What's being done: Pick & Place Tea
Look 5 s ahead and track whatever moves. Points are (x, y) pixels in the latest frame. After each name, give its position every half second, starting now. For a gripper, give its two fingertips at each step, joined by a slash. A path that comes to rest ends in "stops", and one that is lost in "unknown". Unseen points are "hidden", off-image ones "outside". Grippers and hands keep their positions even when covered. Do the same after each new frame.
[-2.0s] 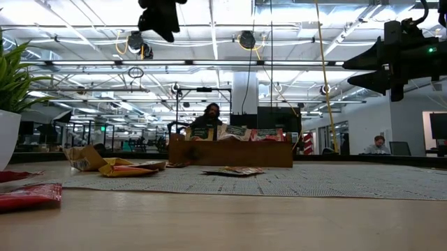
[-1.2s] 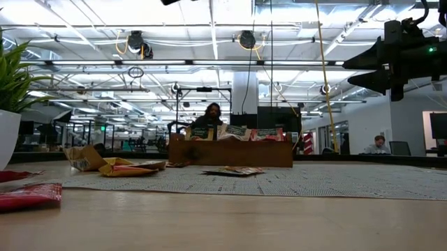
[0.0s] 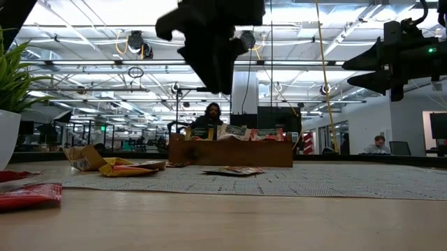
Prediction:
flat yellow tea packet: (234, 172) (234, 172) (234, 172) (234, 172) (234, 172) (234, 172) (234, 172) (234, 172) (234, 169) (235, 160) (219, 102)
robot's left gripper: (232, 99)/(221, 98) (249, 145)/(238, 147) (252, 171)/(241, 175) (250, 173)/(250, 174) (236, 160)/(234, 161) (243, 134)/(234, 134) (250, 143)/(235, 145) (250, 172)/(236, 176) (243, 181)/(239, 182) (241, 178)/(240, 178) (232, 101)/(231, 101)

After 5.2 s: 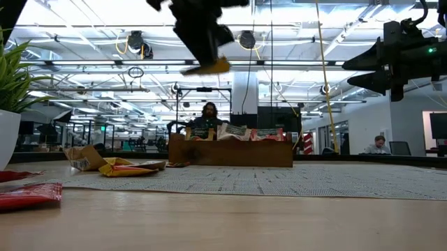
flat yellow tea packet: (207, 67) (187, 44) (192, 73) (196, 108) (195, 131) (197, 135) (198, 139) stops
robot's left gripper: (216, 74)/(216, 74) (196, 43)/(195, 42) (203, 68)/(203, 68) (200, 114)/(200, 114) (201, 130)/(201, 130) (204, 131)/(201, 135) (205, 121)/(201, 129) (200, 90)/(197, 93) (186, 57)/(182, 52) (169, 32)/(163, 18) (155, 26)/(147, 10)

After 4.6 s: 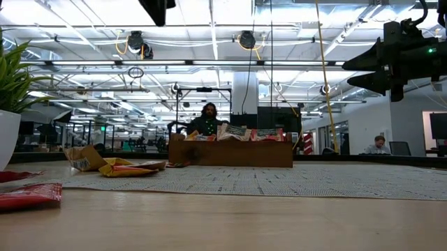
yellow tea packet: (127, 170) (127, 170) (127, 170) (127, 170) (127, 171) (127, 170) (126, 169) (124, 167) (134, 93) (144, 50) (154, 10)
robot's left gripper: (165, 28)/(159, 14) (152, 32)/(144, 17) (151, 78)/(147, 66) (141, 120)/(139, 115) (125, 159)/(118, 157) (127, 178)/(122, 181) (126, 181)/(124, 183) (123, 174)/(123, 175) (136, 96)/(136, 96) (162, 28)/(161, 27) (155, 6)/(154, 6)

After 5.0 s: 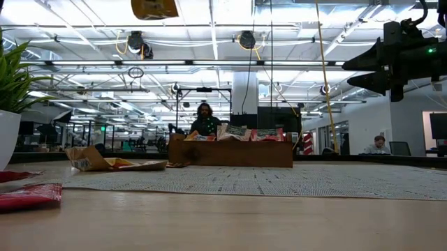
yellow tea packet: (154, 7) (171, 38) (184, 86) (188, 113) (191, 134) (195, 137) stops
robot's left gripper: (155, 7)/(154, 6) (170, 40)/(170, 39) (190, 92)/(189, 92) (196, 121)/(196, 121) (196, 147)/(195, 147) (195, 146)/(193, 150) (199, 128)/(196, 132) (200, 87)/(198, 86) (199, 41)/(202, 34) (183, 42)/(196, 33) (167, 67)/(182, 63)

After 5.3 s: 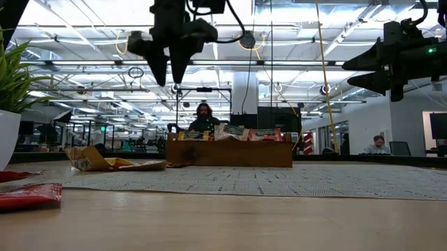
yellow and red tea packet: (116, 163) (116, 163) (116, 163) (116, 163) (120, 152) (132, 107) (141, 61) (149, 34) (165, 45) (179, 78) (193, 112)
robot's left gripper: (161, 89)/(175, 87) (137, 119)/(153, 119) (119, 161)/(136, 162) (118, 171)/(128, 172) (126, 170)/(127, 170) (144, 122)/(146, 122) (146, 64)/(146, 64) (154, 18)/(154, 17) (176, 48)/(175, 48) (203, 83)/(203, 83) (203, 117)/(203, 117)

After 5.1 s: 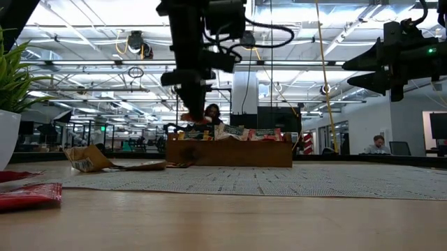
yellow and red tea packet: (196, 119) (192, 131) (192, 134) stops
robot's left gripper: (202, 123)/(202, 123) (195, 138)/(195, 139) (195, 135)/(191, 139) (201, 109)/(197, 112) (187, 75)/(188, 68) (165, 42)/(170, 21) (151, 84)/(153, 76) (113, 134)/(109, 134) (95, 160)/(87, 162) (85, 169)/(75, 172) (83, 171)/(79, 172)

